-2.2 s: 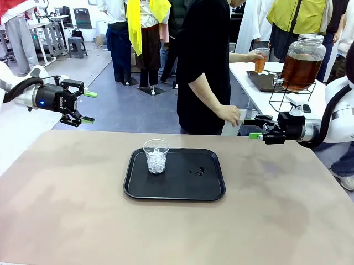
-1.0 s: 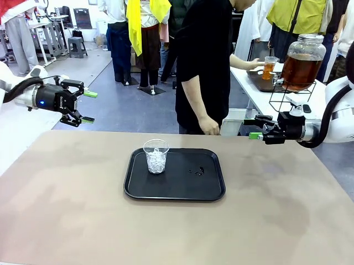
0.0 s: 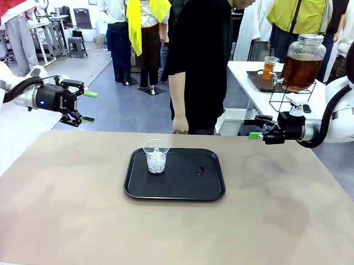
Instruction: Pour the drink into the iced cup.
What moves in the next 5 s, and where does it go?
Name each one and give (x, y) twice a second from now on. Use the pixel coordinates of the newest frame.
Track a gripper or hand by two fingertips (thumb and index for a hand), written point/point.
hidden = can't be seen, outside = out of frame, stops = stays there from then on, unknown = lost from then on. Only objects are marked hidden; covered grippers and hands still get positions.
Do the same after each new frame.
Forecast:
hand on the left: (186, 134)/(183, 138) (168, 132)/(164, 137) (153, 129)/(151, 137) (150, 122)/(152, 134) (152, 125)/(155, 140) (154, 124)/(157, 140) (153, 124)/(157, 140) (153, 124)/(156, 139) (152, 121)/(155, 138) (151, 121)/(154, 137) (150, 120)/(154, 135)
hand on the right: outside outside (217, 126)/(221, 132) (214, 129)/(217, 134) (211, 131)/(215, 135) (210, 131)/(213, 134) stops
robot's left gripper: (98, 97)/(95, 120) (98, 97)/(95, 120) (98, 97)/(95, 120) (98, 97)/(95, 120) (98, 97)/(95, 120) (98, 97)/(95, 120) (98, 97)/(95, 120) (98, 97)/(95, 120) (97, 96)/(98, 116) (96, 104)/(98, 116) (96, 105)/(99, 116)

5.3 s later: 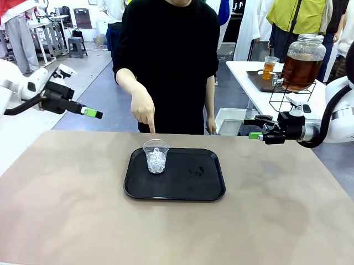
hand on the left: (149, 120)/(153, 135) (151, 120)/(154, 135) (152, 120)/(155, 135) (152, 118)/(155, 133) (152, 117)/(155, 132) (152, 117)/(155, 132) (151, 117)/(155, 133) (151, 117)/(155, 133) (151, 119)/(155, 134) (151, 112)/(153, 123) (152, 105)/(150, 110)
hand on the right: (208, 131)/(211, 135) (209, 131)/(212, 135) (210, 131)/(213, 135) (214, 131)/(217, 135) (216, 131)/(219, 135) (218, 131)/(221, 135) (220, 131)/(223, 135) (220, 131)/(223, 135) (220, 131)/(223, 135) (221, 132)/(224, 135) (223, 132)/(226, 136)
robot's left gripper: (96, 114)/(103, 116) (99, 126)/(105, 120) (99, 126)/(105, 119) (105, 139)/(111, 127) (118, 146)/(121, 132) (127, 155)/(131, 141) (129, 156)/(132, 142) (130, 156)/(134, 143) (139, 160)/(142, 147) (145, 164)/(148, 151) (149, 161)/(152, 148)

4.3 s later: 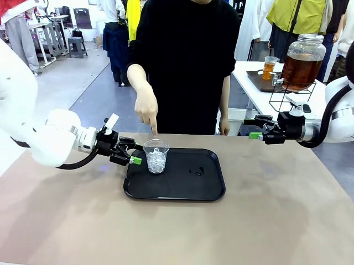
clear plastic cup with ice: (156, 157) (156, 157) (158, 157) (159, 157) (159, 158) (160, 158) (161, 155) (162, 152) (163, 145) (165, 119) (166, 116)
hand on the left: (152, 120)/(155, 136) (150, 99)/(150, 104) (154, 113)/(151, 119) (149, 117)/(145, 121) (150, 122)/(148, 126) (149, 122)/(147, 126) (150, 122)/(147, 126) (150, 122)/(147, 127) (150, 123)/(148, 128) (150, 126)/(147, 130) (153, 128)/(149, 132)
robot's left gripper: (142, 163)/(146, 150) (147, 162)/(150, 149) (151, 163)/(154, 150) (155, 165)/(158, 152) (158, 167)/(162, 154) (161, 166)/(164, 151) (164, 167)/(167, 152) (168, 163)/(169, 154) (170, 148)/(170, 139) (174, 120)/(173, 113) (174, 118)/(173, 111)

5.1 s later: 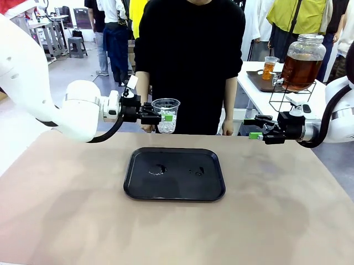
hand on the left: (154, 128)/(150, 132) (165, 105)/(161, 110) (185, 89)/(170, 91) (185, 104)/(159, 105) (180, 107)/(158, 109) stops
robot's left gripper: (174, 118)/(173, 111) (174, 119)/(173, 112) (174, 119)/(173, 112) (174, 119)/(173, 112) (174, 118)/(173, 111) (174, 118)/(173, 111) (174, 118)/(173, 111) (165, 120)/(164, 111) (143, 128)/(143, 117) (111, 139)/(117, 126) (108, 139)/(114, 126)

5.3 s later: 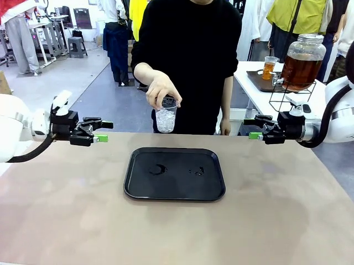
clear plastic cup with ice: (165, 115) (204, 109) (231, 100) (255, 93) (265, 96) stops
hand on the left: (180, 105)/(159, 108) (211, 98)/(209, 104) (238, 89)/(241, 93) (267, 79)/(272, 79) (277, 74)/(281, 74) (278, 75)/(281, 74) (280, 74)/(283, 72) stops
hand on the right: (221, 132)/(225, 136) (221, 114)/(226, 117) (236, 100)/(242, 100) (251, 90)/(258, 86) (261, 94)/(269, 86) stops

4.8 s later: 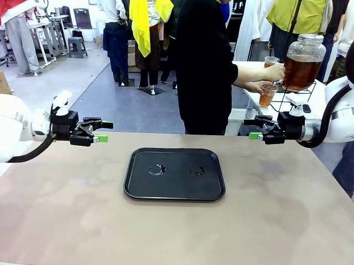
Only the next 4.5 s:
clear plastic cup with ice: (268, 95) (267, 96) (263, 96) (261, 92) (266, 77) (272, 75) (275, 80) stops
hand on the left: (281, 73)/(285, 72) (278, 75)/(282, 73) (278, 76)/(283, 73) (271, 83)/(277, 80) (241, 115)/(240, 117) (219, 131)/(215, 136) (206, 134)/(202, 140) (202, 135)/(198, 141) (200, 135)/(195, 141) (197, 135)/(193, 141)
hand on the right: (262, 93)/(271, 85) (262, 93)/(271, 86) (258, 93)/(266, 87) (257, 89)/(263, 85) (265, 74)/(270, 68) (272, 72)/(276, 67) (275, 76)/(279, 71) outside outside (228, 4)/(227, 0)

